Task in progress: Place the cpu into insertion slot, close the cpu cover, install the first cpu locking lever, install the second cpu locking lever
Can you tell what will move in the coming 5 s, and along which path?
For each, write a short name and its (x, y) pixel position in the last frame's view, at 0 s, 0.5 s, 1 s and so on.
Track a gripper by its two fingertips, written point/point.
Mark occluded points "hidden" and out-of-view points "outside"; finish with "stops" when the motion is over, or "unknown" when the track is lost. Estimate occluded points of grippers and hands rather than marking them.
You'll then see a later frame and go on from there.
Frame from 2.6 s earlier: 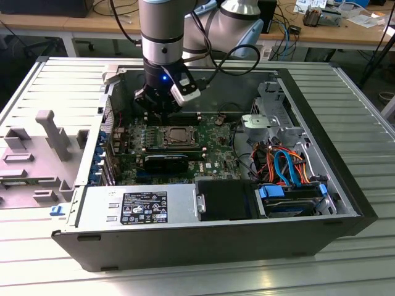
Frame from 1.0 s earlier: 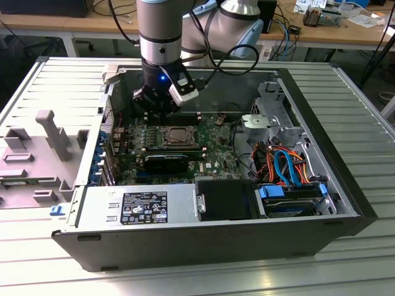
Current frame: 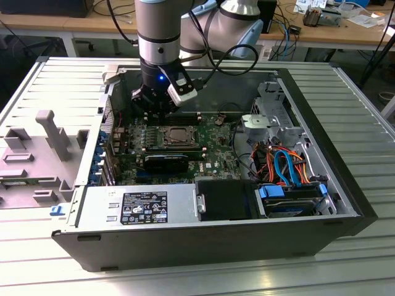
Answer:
gripper: (162, 124)/(162, 124) (162, 124)/(162, 124) (161, 124)/(161, 124) (160, 123)/(160, 123) (155, 121)/(155, 121) (153, 117)/(153, 117) (152, 113)/(152, 113) (152, 110)/(152, 110) stops

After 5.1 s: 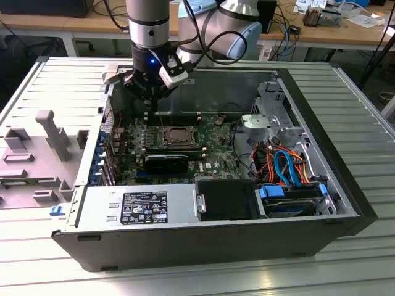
metal cpu locking lever: (161, 120) (161, 120) (161, 120) (162, 120) (163, 119) (163, 119) (168, 118) (174, 120) stops
gripper: (155, 110)/(154, 110) (155, 110)/(154, 110) (155, 110)/(155, 110) (157, 111)/(156, 111) (159, 111)/(158, 111) (160, 111)/(160, 111) (162, 111)/(162, 111) (162, 113)/(162, 113) (163, 117)/(163, 117) (165, 120)/(165, 120) (166, 121)/(166, 121)

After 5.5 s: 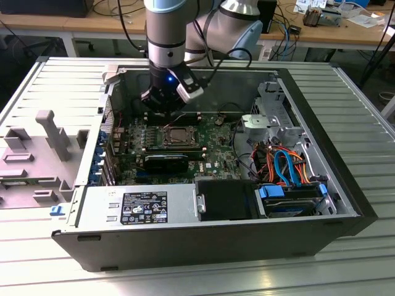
gripper: (168, 122)/(167, 122) (169, 123)/(169, 123) (171, 124)/(171, 124) (174, 124)/(174, 124) (177, 125)/(177, 125) (179, 126)/(179, 126) (179, 125)/(179, 125) (180, 125)/(180, 125) (181, 125)/(181, 125) (183, 125)/(182, 125) (185, 125)/(185, 125)

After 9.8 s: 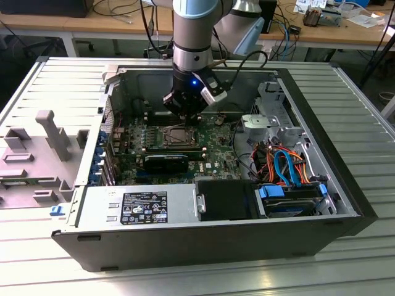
gripper: (186, 125)/(186, 125) (180, 125)/(179, 125) (170, 125)/(170, 125) (165, 125)/(165, 125) (167, 125)/(167, 125) (169, 125)/(169, 125) (172, 125)/(172, 125) (174, 125)/(174, 125) (177, 125)/(177, 126) (180, 126)/(179, 126) (182, 126)/(182, 126)

